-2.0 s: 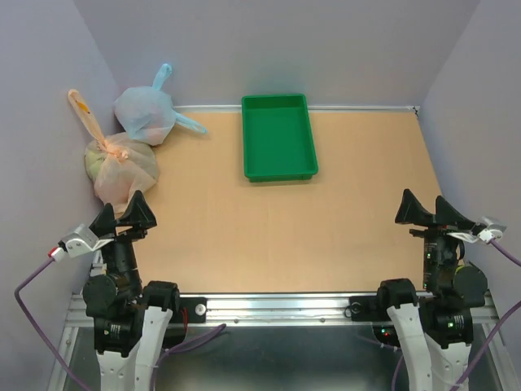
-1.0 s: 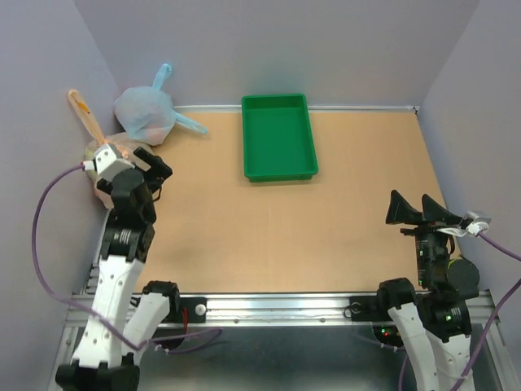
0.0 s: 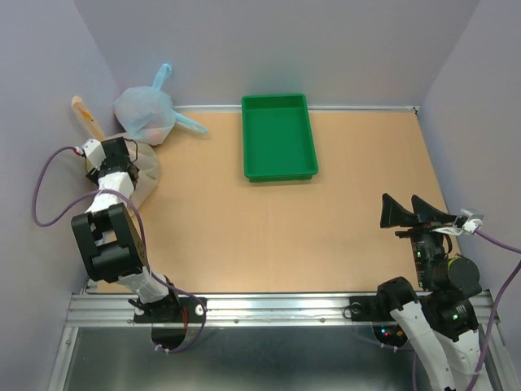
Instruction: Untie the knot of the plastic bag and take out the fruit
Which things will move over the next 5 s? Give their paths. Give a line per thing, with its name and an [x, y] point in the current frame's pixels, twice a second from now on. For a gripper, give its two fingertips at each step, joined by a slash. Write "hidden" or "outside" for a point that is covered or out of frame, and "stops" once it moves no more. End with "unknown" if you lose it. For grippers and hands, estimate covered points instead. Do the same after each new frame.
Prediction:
orange plastic bag: [123, 169] [125, 173] [170, 190] [221, 206] [285, 220] [304, 225] [299, 223] [300, 226] [302, 226] [290, 217] [279, 207]
robot's left gripper: [112, 189]/[124, 176] [124, 177]/[124, 177] [176, 183]/[176, 183] [241, 210]/[241, 210] [310, 220]/[310, 220] [268, 213]/[273, 216] [257, 196]/[280, 199] [273, 203]/[293, 205] [290, 210]/[290, 210] [244, 192]/[244, 192] [230, 192]/[230, 192]
robot's right gripper: [384, 192]/[410, 193] [384, 192]/[411, 193] [348, 189]/[374, 188] [320, 187]/[343, 186] [339, 172]/[365, 177] [321, 185]/[345, 185] [300, 201]/[320, 194] [309, 215]/[309, 215] [312, 214]/[312, 214] [340, 200]/[340, 200] [333, 193]/[351, 189]

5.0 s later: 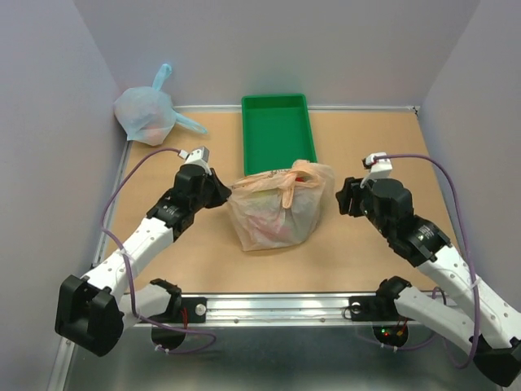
orange plastic bag: [279, 207] [279, 207] [278, 209] [278, 204] [280, 210] [281, 213] [280, 212] [291, 201] [303, 206] [306, 206] [309, 217]
robot's left gripper: [230, 192]/[230, 192] [237, 190]/[237, 190] [235, 197]/[235, 197] [226, 199]/[226, 199] [256, 187]/[274, 197] [277, 185]/[293, 199] [274, 202]/[274, 202] [240, 182]/[240, 182] [226, 200]/[234, 201] [230, 177]/[257, 181] [257, 168]/[284, 175]
robot's right gripper: [336, 193]/[352, 190] [312, 187]/[334, 175] [320, 172]/[325, 170] [344, 162]/[344, 162] [327, 175]/[327, 175] [324, 183]/[324, 183] [332, 178]/[332, 178] [359, 169]/[359, 169] [335, 188]/[363, 183] [320, 160]/[351, 150] [325, 214]/[341, 208]

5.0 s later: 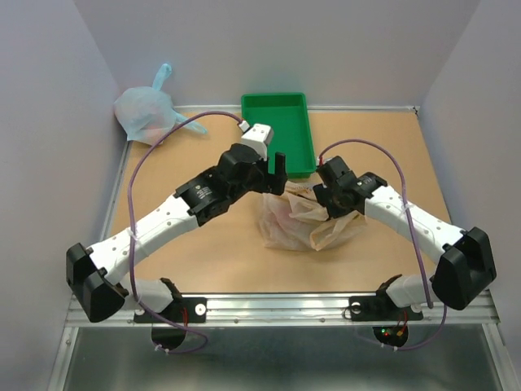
robot's left gripper: [259, 169]/[287, 177] [288, 190]/[315, 199] [288, 200]/[315, 206] [262, 221]/[263, 221] [243, 219]/[243, 219] [236, 215]/[262, 219] [252, 188]/[280, 196] [250, 206]/[277, 208] [260, 221]/[262, 221] [248, 218]/[248, 218] [252, 214]/[252, 214]
robot's right gripper: [327, 215]/[339, 211] [330, 196]/[330, 196] [326, 195]/[326, 195] [340, 187]/[342, 186] [364, 180]/[364, 180] [355, 183]/[355, 183] [336, 186]/[359, 184] [314, 187]/[339, 181] [331, 200]/[335, 200] [361, 205]/[366, 207] [353, 165]/[374, 167]

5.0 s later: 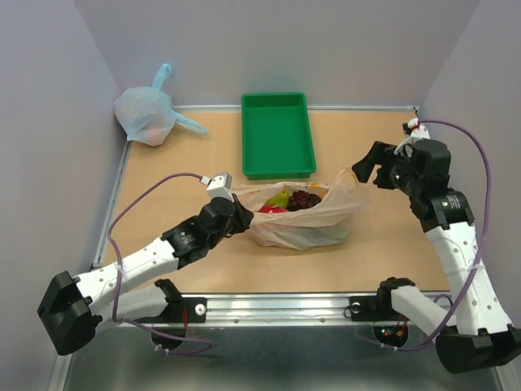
orange plastic bag: [301, 213] [303, 216] [296, 217] [297, 219] [300, 223] [298, 225] stops
red dragon fruit: [276, 218] [279, 219] stops
purple grape bunch: [303, 204] [304, 205] [304, 208] [303, 208] [302, 211] [303, 214] [304, 217] hidden hidden [301, 213] [301, 213]
robot's left gripper: [251, 214]/[251, 214] [258, 216]/[258, 216] [254, 215]/[254, 215] [255, 218]/[255, 218] [259, 229]/[259, 229] [260, 231]/[260, 231] [258, 234]/[258, 234] [258, 234]/[258, 234] [257, 234]/[257, 234] [252, 232]/[252, 232] [251, 234]/[251, 234]
robot's right gripper: [353, 167]/[375, 170] [307, 186]/[325, 181] [318, 239]/[331, 238] [311, 239]/[327, 239] [291, 215]/[307, 212] [299, 255]/[315, 252] [289, 233]/[306, 226] [291, 237]/[307, 225] [289, 231]/[290, 229] [296, 226]/[296, 226] [295, 223]/[295, 223]

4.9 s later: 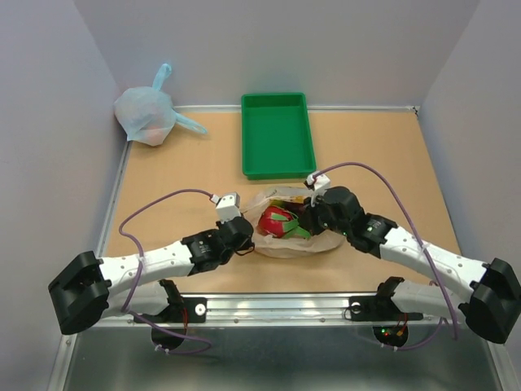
red dragon fruit: [281, 222] [279, 222] [279, 223] [279, 224] [279, 222] [280, 217] [276, 186] [271, 127] [275, 120] [279, 113] [279, 113]
robot's left gripper: [250, 233]/[250, 233] [254, 234]/[254, 234] [253, 236]/[253, 236] [252, 237]/[252, 237] [251, 237]/[251, 237] [248, 232]/[248, 232] [243, 221]/[243, 221] [245, 229]/[245, 229] stops
robot's right gripper: [296, 220]/[296, 220] [291, 228]/[297, 225] [292, 227]/[297, 223] [292, 217]/[302, 210] [291, 215]/[293, 213] [296, 212]/[296, 212] [293, 193]/[293, 193] [295, 127]/[295, 127] [305, 114]/[305, 114] [290, 109]/[310, 111] [285, 110]/[310, 104]

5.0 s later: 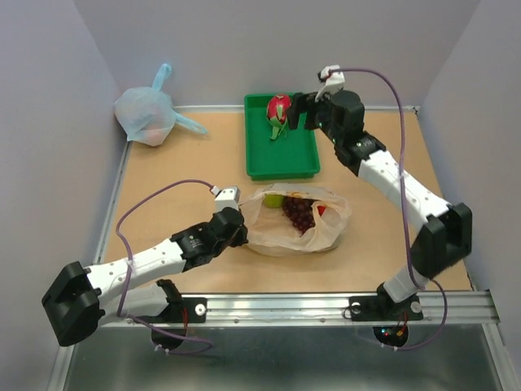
purple grape bunch: [300, 213] hidden [298, 217] [294, 217] [285, 219] [276, 206] [266, 143] [263, 128] stops
green pear: [274, 200] [273, 200] hidden [267, 209] [266, 206] [264, 208] [265, 210] [266, 211] [267, 213] [266, 213] [264, 209]
robot's right gripper: [285, 110]/[310, 104] [263, 235]/[280, 216] [288, 208]/[312, 199] [293, 208]/[297, 207] [285, 213]/[286, 212] [280, 215]/[281, 213] [268, 135]/[269, 134] [268, 103]/[270, 103] [257, 104]/[278, 104] [268, 117]/[291, 112] [274, 211]/[288, 198]

